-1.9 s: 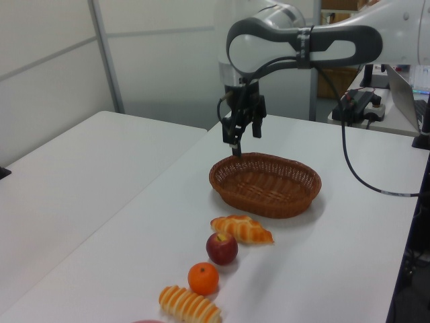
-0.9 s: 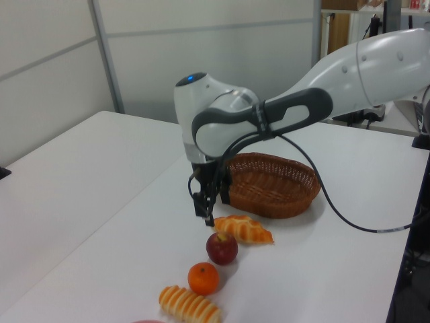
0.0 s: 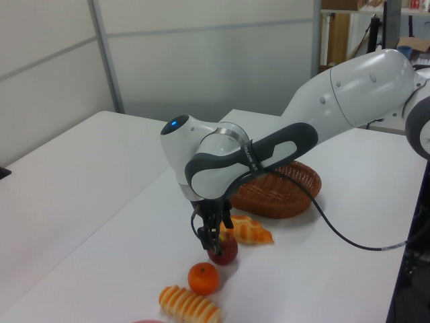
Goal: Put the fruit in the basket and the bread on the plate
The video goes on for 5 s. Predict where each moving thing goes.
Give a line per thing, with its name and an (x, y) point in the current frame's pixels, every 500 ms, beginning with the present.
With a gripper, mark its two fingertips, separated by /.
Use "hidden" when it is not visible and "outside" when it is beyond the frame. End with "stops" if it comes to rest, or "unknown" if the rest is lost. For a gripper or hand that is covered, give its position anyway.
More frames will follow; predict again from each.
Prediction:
red apple: (222, 248) (222, 248) (220, 249) (218, 247) (219, 223) (235, 181) (255, 178) (267, 190) (275, 190) (259, 191) (262, 192)
gripper: (230, 228)/(220, 253) (230, 231)/(224, 252) (230, 233)/(224, 256) (232, 239)/(226, 263) (225, 220)/(218, 243) (249, 160)/(237, 179) (270, 174)/(258, 191) (268, 172)/(254, 191) (256, 192)/(244, 214) (259, 211)/(249, 234) (262, 218)/(253, 239)

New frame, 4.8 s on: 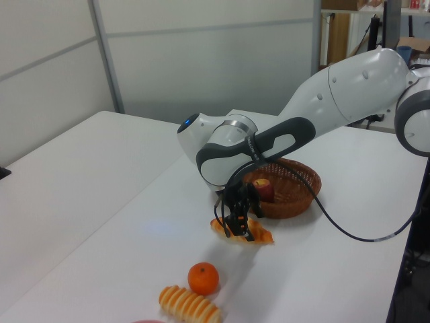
golden croissant: (242, 229) (242, 230) (242, 230) (236, 227) (200, 230) (174, 280) hidden hidden (182, 321) stops
gripper: (262, 217)/(253, 239) (261, 220)/(252, 241) (255, 224)/(249, 238) (249, 227)/(247, 230) (214, 226)/(213, 229) (191, 284)/(190, 288) (188, 309)/outside (189, 280)/(182, 316) (213, 233)/(202, 265) (222, 253)/(212, 285) (222, 266)/(216, 289)

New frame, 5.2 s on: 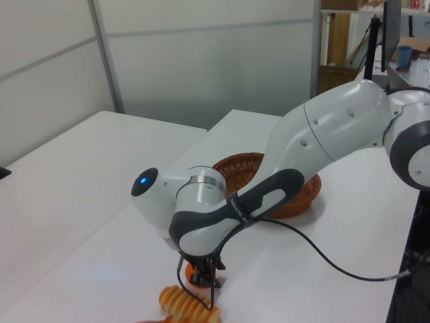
orange: (200, 273) (200, 273) (202, 267) (204, 248) (217, 182) (244, 173) (238, 185) stops
gripper: (222, 269)/(218, 286) (217, 259)/(213, 289) (202, 258)/(197, 284) (202, 252)/(197, 276) (224, 167)/(213, 184) (248, 167)/(237, 182) (243, 167)/(229, 185) (208, 204)/(197, 226) (194, 250)/(187, 279) (191, 277)/(188, 309) (202, 295)/(196, 321)

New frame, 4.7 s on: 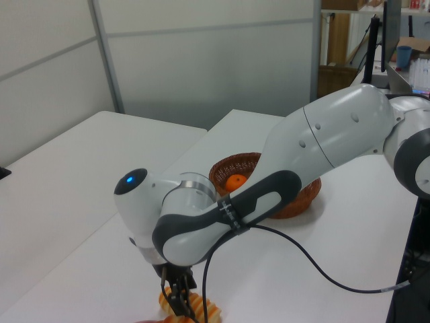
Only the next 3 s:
striped bread roll: (189, 306) (189, 307) (189, 293) (175, 289) hidden hidden hidden
gripper: (192, 287)/(190, 315) (203, 300)/(197, 321) (201, 294)/(199, 300) (183, 304)/(181, 310) outside outside (148, 312)/outside

